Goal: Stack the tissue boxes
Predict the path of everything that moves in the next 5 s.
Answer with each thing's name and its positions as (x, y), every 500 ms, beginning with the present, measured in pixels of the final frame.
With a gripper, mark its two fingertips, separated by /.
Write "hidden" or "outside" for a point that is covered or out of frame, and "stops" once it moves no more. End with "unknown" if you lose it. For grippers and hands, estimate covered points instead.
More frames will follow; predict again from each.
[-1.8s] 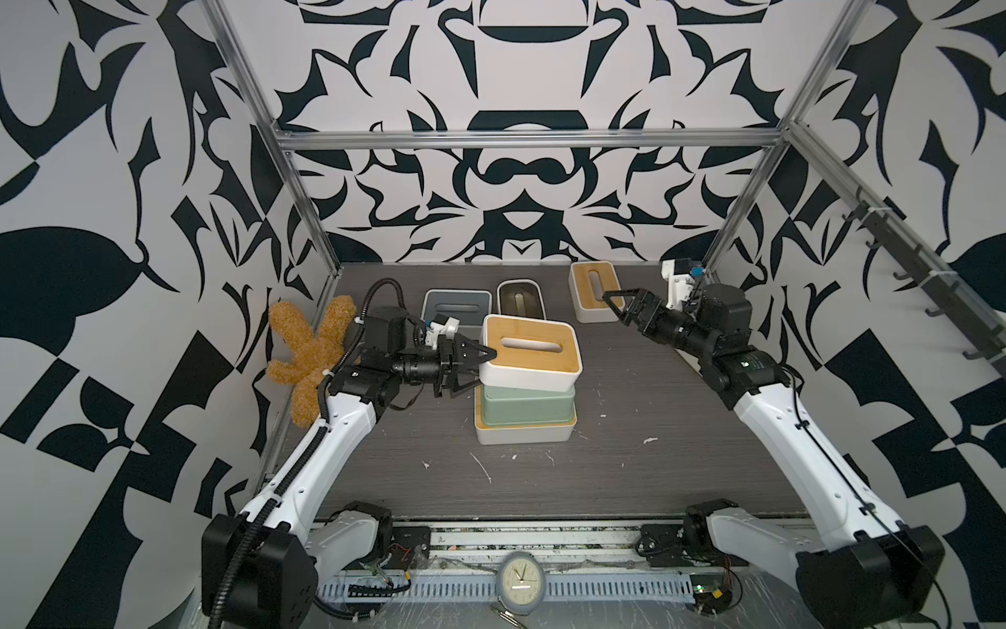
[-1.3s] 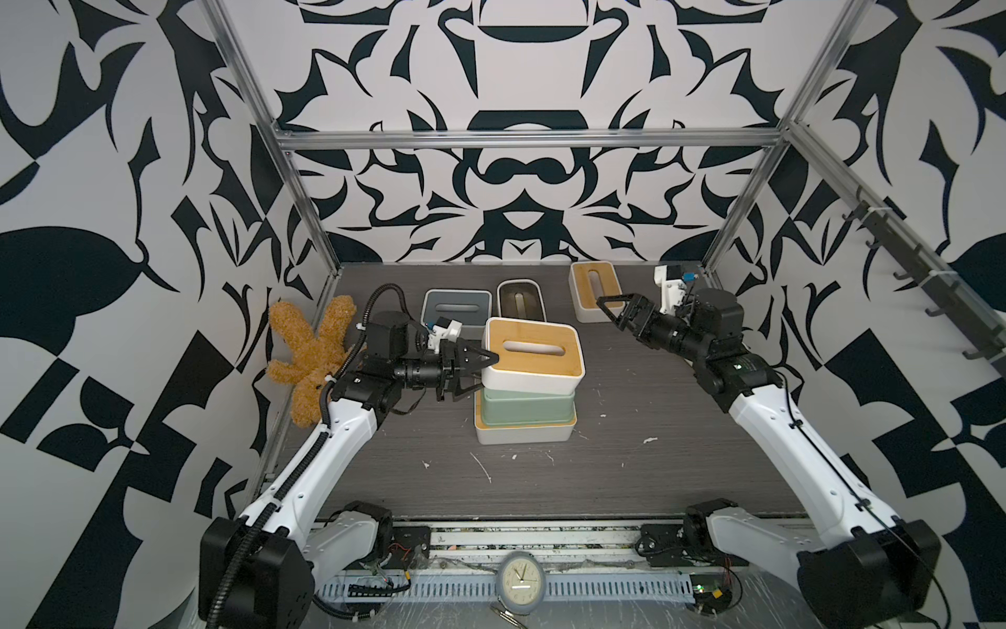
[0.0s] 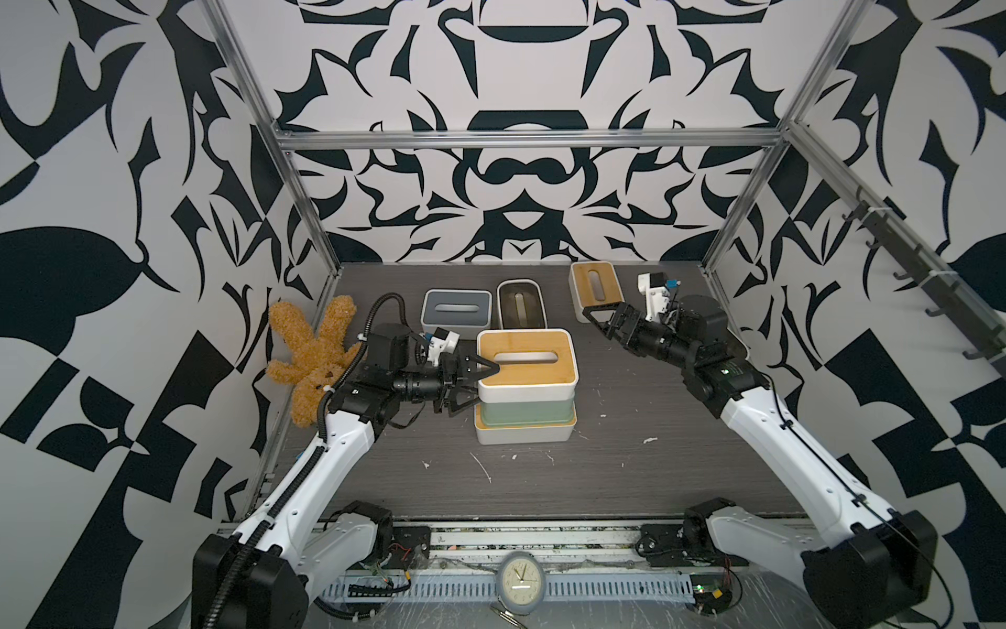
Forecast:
robot's left gripper: (486, 393)/(498, 369) (479, 396)/(496, 373) (461, 372)/(489, 354) (471, 369)/(502, 358) (478, 369)/(508, 358) (480, 367)/(511, 356) (484, 363)/(514, 352) (485, 362)/(516, 350) (483, 364)/(514, 352) (478, 361)/(510, 351) (452, 334)/(486, 332)
robot's right gripper: (586, 311)/(604, 324) (586, 313)/(605, 325) (583, 324)/(603, 337) (560, 330)/(577, 343) (556, 330)/(574, 344) (557, 329)/(575, 343) (558, 328)/(576, 342) (558, 328)/(577, 341) (553, 331)/(572, 343) (558, 331)/(581, 344) (612, 293)/(642, 313)

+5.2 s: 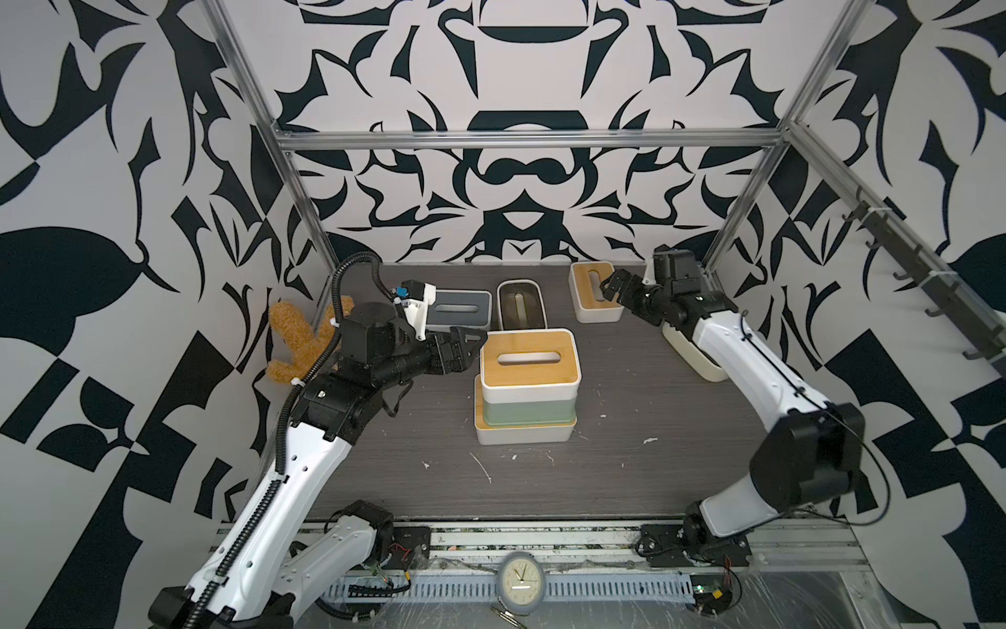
white tissue box with wooden lid: (596, 291) (596, 291) (596, 291) (600, 300) (605, 312) (615, 296) (623, 278) (618, 268) (601, 277) (589, 288) (583, 292)
robot's left gripper: (451, 335)/(485, 335) (454, 331)/(487, 331) (455, 334)/(487, 334) (454, 334)/(486, 334) (452, 336)/(485, 335) (452, 326)/(484, 323) (447, 302)/(468, 291) (455, 273)/(469, 259) (507, 260)/(532, 260) (526, 270)/(552, 271) (544, 278)/(571, 280)
robot's right gripper: (602, 285)/(633, 303) (576, 283)/(603, 290) (571, 292)/(595, 296) (575, 310)/(593, 310) (580, 324)/(596, 324) (591, 303)/(609, 303) (602, 293)/(620, 289) (608, 292)/(626, 279) (595, 321)/(606, 300) (589, 336)/(597, 312) (585, 339)/(593, 314)

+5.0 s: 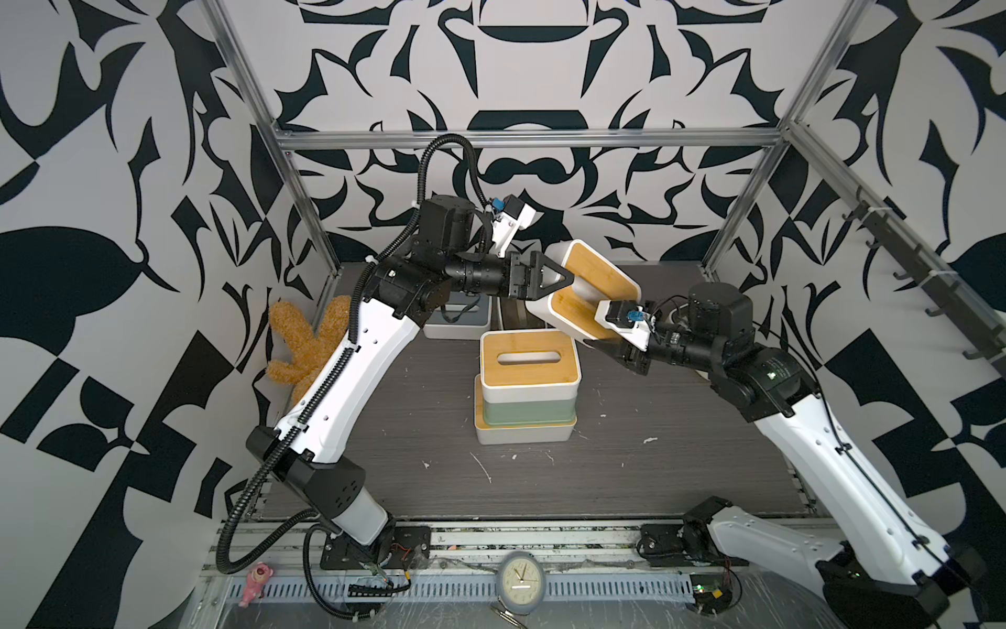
white tissue box with wooden lid: (583, 292) (580, 295) (579, 298) (580, 298) (576, 289) (553, 281) (527, 288) (523, 303) (537, 325) (540, 331) (541, 334)
robot's left gripper: (544, 278)/(571, 280) (546, 281)/(570, 282) (546, 287)/(567, 287) (548, 286)/(568, 286) (544, 274)/(564, 271) (499, 263)/(515, 252) (467, 279)/(475, 263) (486, 303)/(492, 284) (501, 324)/(509, 305) (504, 332)/(512, 313) (503, 336)/(511, 316)
robot's right gripper: (585, 339)/(593, 314) (583, 342)/(591, 318) (582, 344)/(590, 320) (582, 345)/(590, 320) (588, 335)/(603, 301) (613, 273)/(660, 242) (604, 258)/(641, 251) (649, 254)/(664, 276) (638, 266)/(646, 287) (622, 282)/(627, 300) (609, 291)/(615, 308)

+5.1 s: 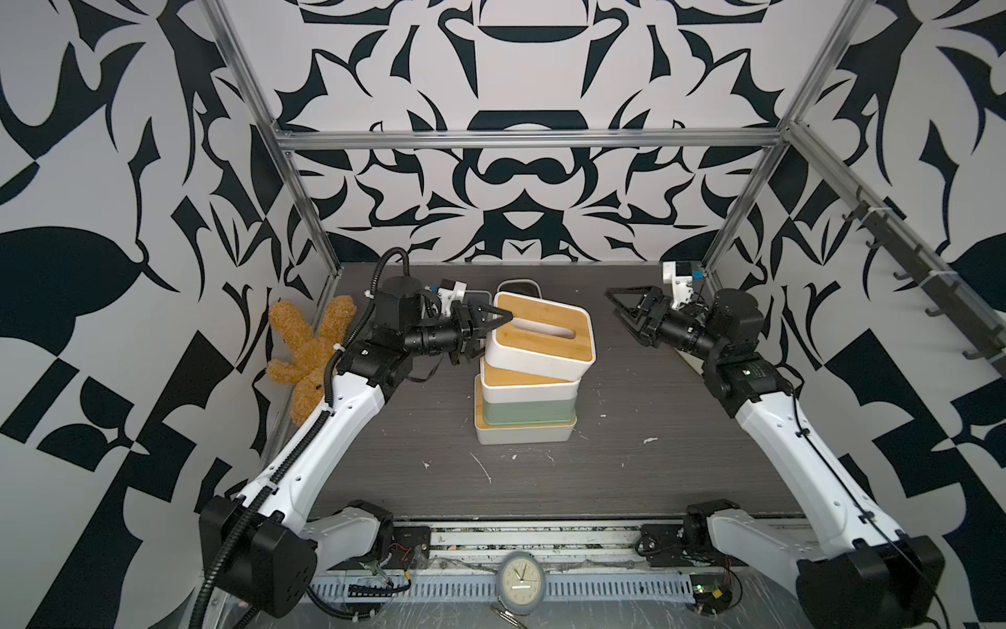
robot's left gripper: (503, 336)/(511, 316) (500, 342)/(511, 316) (495, 351)/(510, 324) (489, 349)/(506, 324) (480, 346)/(497, 320) (469, 323)/(492, 302) (476, 330)/(501, 312) (477, 330)/(502, 313) (479, 331)/(503, 313) (468, 323)/(496, 308) (429, 326)/(464, 310)
robot's right gripper: (608, 293)/(614, 310) (604, 296)/(610, 313) (599, 300)/(606, 316) (598, 303)/(605, 319) (596, 307)/(605, 323) (586, 313)/(595, 324) (575, 318)/(585, 327) (571, 320)/(582, 329) (571, 320)/(582, 328) (581, 313)/(599, 321) (598, 297)/(624, 307)

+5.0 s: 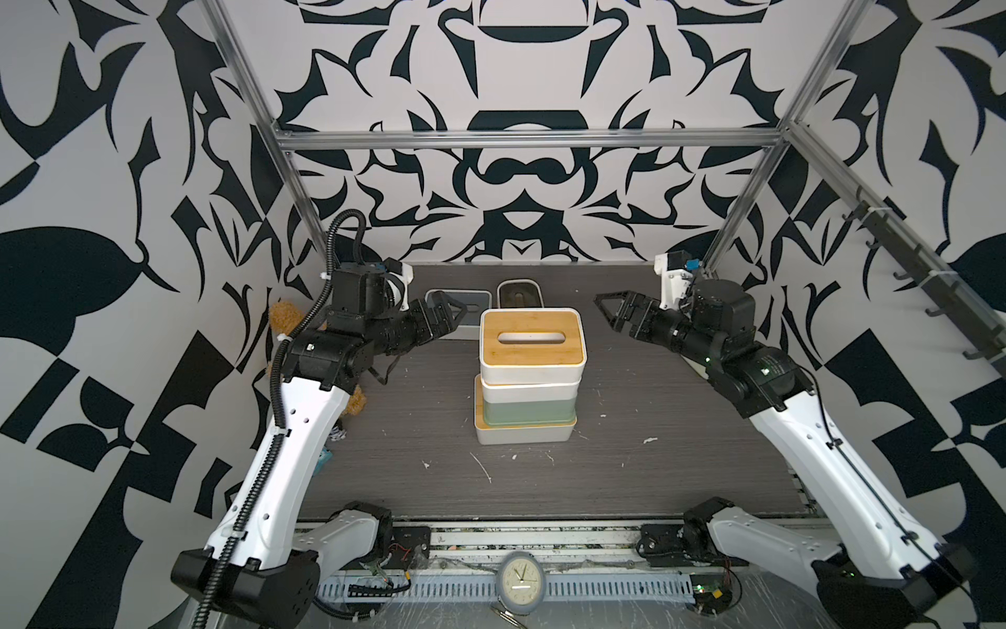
white tissue box with grey lid: (456, 313) (456, 313) (456, 313) (456, 313) (456, 313) (456, 316) (452, 313) (417, 278) (410, 239) (467, 211) (494, 214)
robot's left gripper: (429, 326)/(464, 310) (403, 350)/(426, 318) (423, 350)/(441, 317) (442, 338)/(455, 310) (443, 338)/(453, 312) (442, 338)/(449, 317) (439, 333)/(444, 317) (405, 303)/(407, 285) (390, 267)/(390, 246) (446, 236)/(450, 214) (471, 237)/(477, 215)
robot's right gripper: (598, 297)/(624, 307) (614, 283)/(648, 301) (610, 284)/(641, 302) (613, 294)/(644, 309) (626, 312)/(658, 320) (624, 326)/(659, 332) (624, 329)/(659, 334) (622, 322)/(657, 325) (614, 298)/(645, 298) (578, 265)/(602, 256) (532, 260)/(551, 242)

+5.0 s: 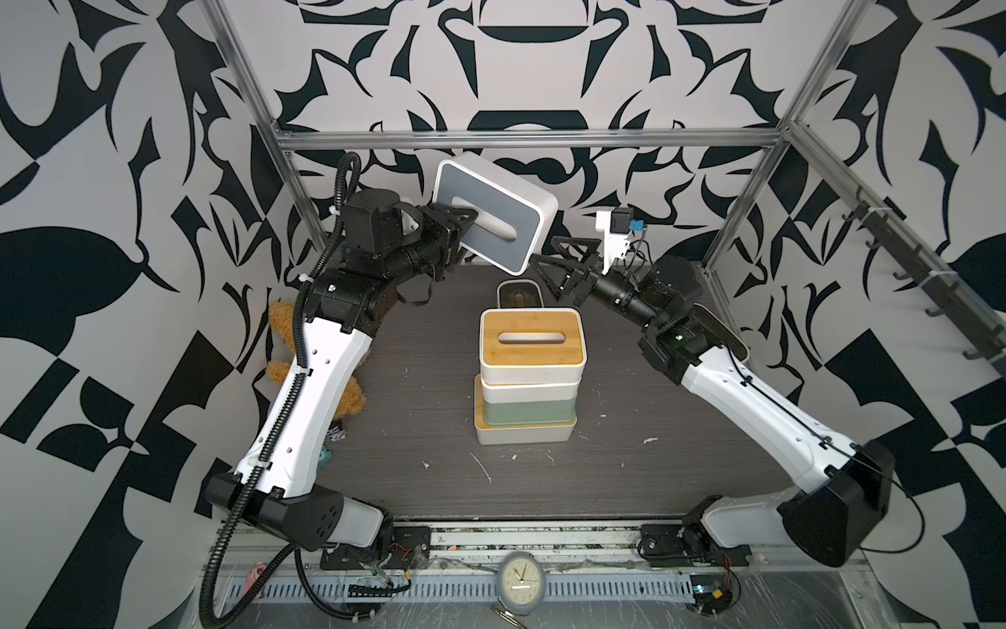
white tissue box with grey lid: (494, 214) (498, 220) (498, 223) (497, 225) (503, 222) (512, 218) (553, 197) (587, 211) (578, 248) (567, 283) (552, 305)
robot's left gripper: (471, 237)/(477, 215) (474, 244)/(480, 222) (474, 247)/(479, 225) (475, 249)/(481, 224) (473, 253)/(484, 216) (459, 260)/(482, 228) (410, 265)/(448, 252) (423, 279)/(463, 277) (449, 272)/(485, 283) (459, 289)/(491, 309) (470, 296)/(499, 317)
robot's right gripper: (532, 260)/(551, 242) (527, 265)/(542, 246) (521, 259)/(533, 245) (521, 259)/(534, 245) (524, 254)/(539, 241) (530, 245)/(547, 237) (569, 225)/(582, 225) (623, 221)/(626, 235) (623, 250)/(620, 267) (609, 281)/(608, 301) (595, 305)/(594, 324)

